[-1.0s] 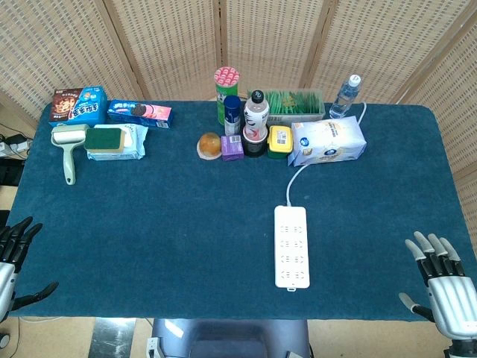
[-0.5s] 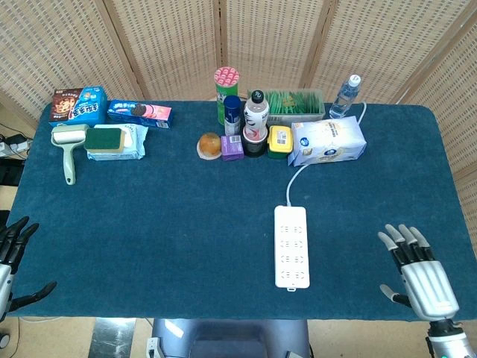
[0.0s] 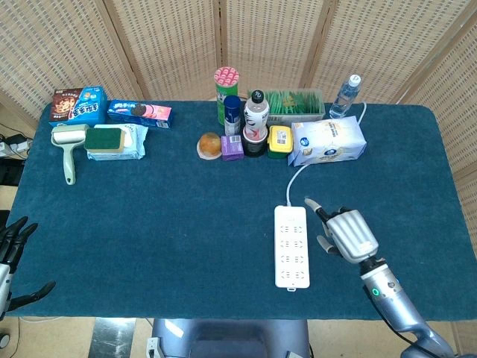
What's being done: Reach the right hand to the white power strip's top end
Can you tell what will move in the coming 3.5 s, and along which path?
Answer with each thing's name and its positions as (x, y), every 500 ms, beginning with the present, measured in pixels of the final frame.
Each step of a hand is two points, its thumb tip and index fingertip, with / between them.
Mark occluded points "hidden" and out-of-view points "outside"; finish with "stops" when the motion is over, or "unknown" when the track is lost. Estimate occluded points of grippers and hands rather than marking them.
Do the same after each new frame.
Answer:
right robot hand: (319, 237)/(306, 200) (300, 233)/(282, 213) (299, 232)/(284, 215) (300, 231)/(286, 216) stops

